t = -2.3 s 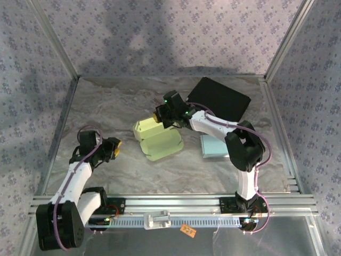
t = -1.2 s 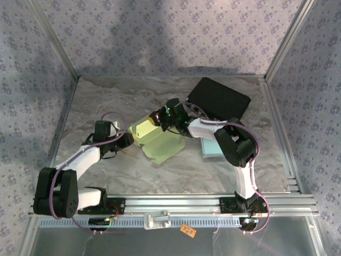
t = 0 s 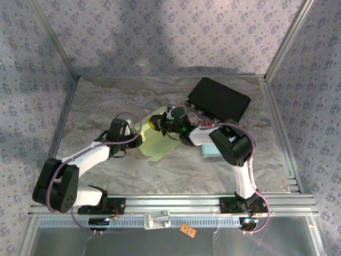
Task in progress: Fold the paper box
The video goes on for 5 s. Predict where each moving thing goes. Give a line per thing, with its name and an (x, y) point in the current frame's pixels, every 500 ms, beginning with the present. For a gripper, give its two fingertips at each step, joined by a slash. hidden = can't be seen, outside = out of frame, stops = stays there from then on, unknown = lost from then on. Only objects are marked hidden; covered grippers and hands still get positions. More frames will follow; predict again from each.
light green paper box: (155, 134) (155, 134) (155, 134) (155, 134) (153, 134) (155, 127) (158, 131) (159, 131) (160, 130) (161, 128) (161, 127)
robot's left gripper: (133, 141)/(140, 139) (133, 140)/(140, 138) (135, 140)/(139, 140) (136, 138)/(137, 138) (133, 133)/(133, 133) (133, 129)/(133, 129) (137, 133)/(137, 133) (138, 133)/(138, 133) (138, 132)/(138, 132) (139, 129)/(140, 129) (140, 128)/(141, 128)
robot's right gripper: (148, 120)/(148, 121) (147, 122)/(147, 122) (146, 122)/(146, 122) (146, 121)/(146, 121) (153, 110)/(157, 116) (172, 79)/(180, 84) (163, 95)/(172, 99) (156, 102)/(164, 105) (161, 100)/(170, 103) (156, 102)/(164, 105) (175, 105)/(183, 108)

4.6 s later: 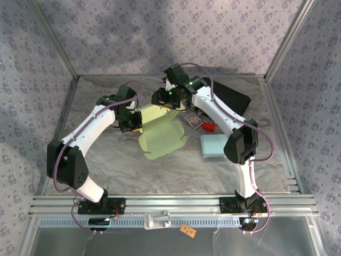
light green paper box: (161, 128) (162, 127) (163, 123) (167, 117) (170, 110) (171, 110) (171, 112) (170, 113) (170, 115) (171, 118) (175, 119)
robot's left gripper: (139, 129)/(140, 128) (141, 128)/(141, 128) (141, 128)/(141, 128) (143, 124)/(143, 124) (152, 116)/(153, 116) (157, 115)/(157, 115) (157, 116)/(157, 116) (157, 117)/(157, 117) (157, 118)/(157, 118) stops
robot's right gripper: (154, 103)/(163, 105) (177, 108)/(185, 111) (171, 110)/(178, 112) (168, 102)/(175, 104) (195, 72)/(199, 75) (193, 84)/(197, 87) (187, 90)/(191, 92) (182, 95)/(187, 95) (178, 97)/(184, 96) (177, 101)/(184, 99) (183, 100)/(184, 100)

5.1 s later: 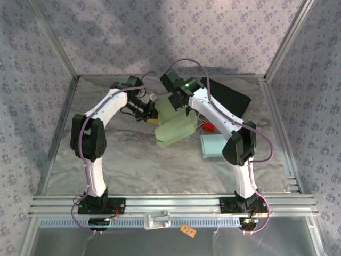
light green paper box: (175, 119) (178, 119) (178, 120) (178, 121) (178, 121) (179, 123) (176, 133) (173, 137) (170, 141) stops
robot's left gripper: (158, 121)/(158, 121) (159, 120)/(159, 120) (160, 120)/(160, 120) (161, 120)/(161, 120) (161, 120)/(161, 120) (162, 119)/(162, 119) (158, 134)/(158, 133) (153, 140)/(155, 140) (155, 137)/(156, 136) (155, 138)/(156, 138) (151, 138)/(156, 137)
robot's right gripper: (184, 100)/(184, 100) (187, 99)/(187, 98) (187, 100)/(189, 99) (190, 101)/(191, 101) (189, 104)/(194, 102) (192, 103)/(192, 102) (187, 120)/(188, 120) (184, 130)/(185, 130) (184, 130)/(185, 130) stops

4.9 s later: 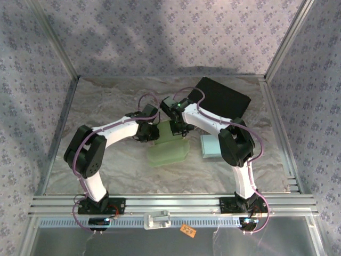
light green paper box: (169, 142) (170, 143) (169, 143) (168, 142) (167, 141) (161, 130) (155, 128) (156, 129) (157, 130) stops
robot's left gripper: (153, 138)/(155, 138) (150, 132)/(155, 131) (150, 137)/(154, 136) (153, 132)/(153, 132) (147, 133)/(154, 133) (121, 122)/(127, 119) (135, 145)/(138, 141) (138, 142)/(140, 138) (139, 139)/(141, 135) (140, 136)/(142, 132) (140, 136)/(142, 132)
robot's right gripper: (183, 132)/(184, 132) (184, 134)/(185, 133) (184, 135)/(185, 134) (183, 135)/(184, 135) (183, 136)/(183, 136) (175, 139)/(176, 139) (165, 143)/(166, 144) (163, 143)/(167, 148) (162, 134)/(170, 141) (143, 126)/(153, 125) (145, 131)/(150, 129)

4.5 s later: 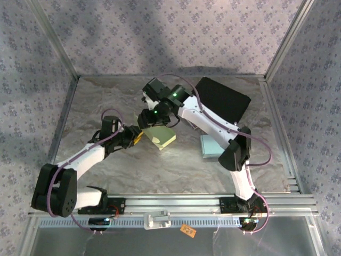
light green paper box: (158, 132) (159, 131) (161, 130) (165, 133) (168, 137) (172, 137) (174, 139) (173, 136) (163, 134) (164, 140) (162, 140)
robot's left gripper: (140, 136)/(142, 132) (140, 136)/(142, 132) (133, 130)/(137, 125) (128, 141)/(133, 138) (140, 146)/(146, 147) (144, 142)/(151, 143) (150, 135)/(155, 136) (154, 136)/(154, 136) (143, 132)/(143, 132) (143, 136)/(143, 136) (142, 135)/(142, 135)
robot's right gripper: (143, 126)/(152, 125) (145, 131)/(149, 129) (149, 122)/(150, 122) (164, 118)/(164, 118) (166, 120)/(166, 120) (168, 118)/(168, 118) (168, 119)/(168, 119) (168, 119)/(168, 119) (180, 102)/(194, 107) (183, 126)/(193, 122) (177, 124)/(181, 121)

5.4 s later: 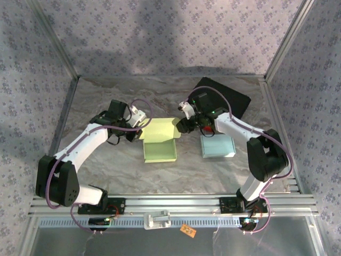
light green paper box: (160, 139) (159, 133) (158, 125) (159, 116) (158, 115) (157, 114) (157, 117) (160, 119) (161, 120) stops
robot's left gripper: (141, 133)/(141, 133) (142, 129)/(142, 129) (142, 119)/(142, 119) (144, 112)/(144, 112) (144, 114)/(144, 114) (145, 113)/(145, 113) (145, 116)/(145, 116) (147, 117)/(147, 117) stops
robot's right gripper: (177, 128)/(180, 126) (176, 121)/(176, 121) (172, 112)/(172, 112) (172, 105)/(172, 105) (171, 107)/(171, 107) (171, 109)/(171, 109) (169, 111)/(172, 111) (166, 113)/(176, 117) (164, 99)/(169, 108) (163, 104)/(166, 113) (165, 106)/(166, 112)

